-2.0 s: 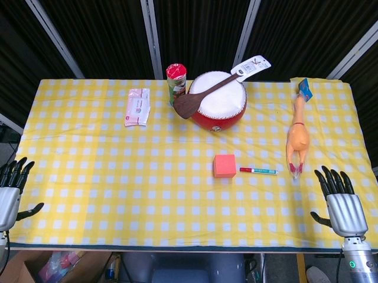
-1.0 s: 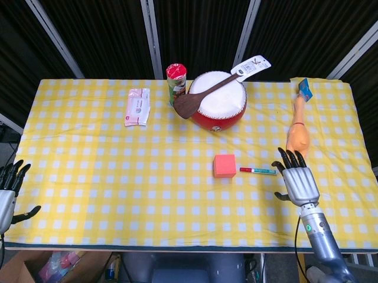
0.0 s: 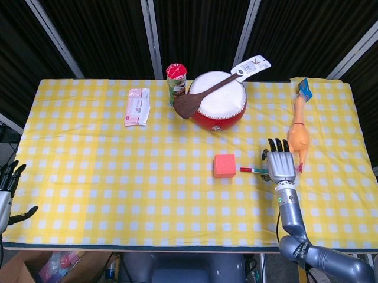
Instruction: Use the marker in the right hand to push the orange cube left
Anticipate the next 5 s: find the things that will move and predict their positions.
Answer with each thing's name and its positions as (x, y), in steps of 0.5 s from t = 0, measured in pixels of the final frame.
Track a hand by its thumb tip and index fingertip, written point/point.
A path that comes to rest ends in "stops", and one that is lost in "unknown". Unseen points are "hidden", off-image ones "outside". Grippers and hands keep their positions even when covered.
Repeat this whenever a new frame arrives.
orange cube: (225, 166) (225, 166) (225, 166) (225, 166) (225, 166) (225, 166) (225, 166) (225, 166) (222, 167) (208, 169) (201, 172)
green marker with red cap: (259, 171) (259, 171) (259, 171) (259, 169) (258, 170) (259, 167) (262, 160) (260, 164) (251, 166) (237, 169) (234, 172)
right robot hand: (262, 176)/(263, 159) (263, 175)/(265, 159) (260, 174)/(263, 162) (260, 171)/(262, 163) (260, 173)/(261, 166) (261, 170)/(263, 163) (264, 164)/(267, 157) (262, 168)/(263, 161) (252, 169)/(253, 163) (238, 171)/(239, 165) (236, 175)/(237, 169)

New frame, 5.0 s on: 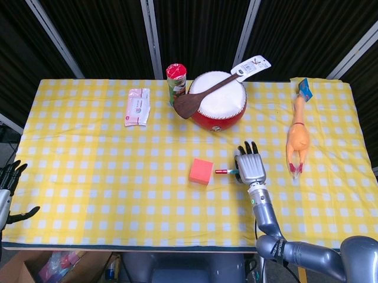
orange cube: (201, 172) (201, 172) (198, 172) (184, 173) (177, 173) (177, 173) (169, 171) (161, 169) stops
green marker with red cap: (234, 172) (238, 177) (228, 174) (213, 176) (214, 179) (213, 180) (195, 178) (183, 179) (180, 181) (208, 174) (240, 170)
left robot hand: (39, 207)/(27, 165) (40, 208)/(29, 165) (40, 208)/(27, 165) (40, 208)/(27, 165) (38, 209)/(26, 166) (39, 208)/(26, 165) (37, 208)/(24, 165) (36, 208)/(21, 165) (33, 209)/(18, 166) (33, 209)/(19, 166) (36, 210)/(23, 167)
right robot hand: (236, 175)/(237, 169) (240, 180)/(241, 173) (230, 177)/(231, 170) (214, 179)/(215, 172) (216, 182)/(216, 175) (215, 183)/(216, 176) (197, 181)/(198, 175) (185, 181)/(186, 175) (182, 184)/(182, 178) (210, 177)/(211, 171) (242, 173)/(243, 166)

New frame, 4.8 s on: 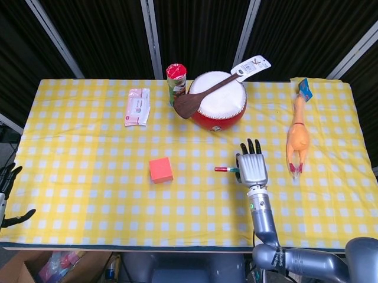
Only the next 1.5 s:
green marker with red cap: (234, 170) (247, 169) (246, 166) (246, 166)
right robot hand: (237, 173)/(238, 166) (249, 173)/(250, 166) (257, 172)/(255, 153) (285, 188)/(284, 154)

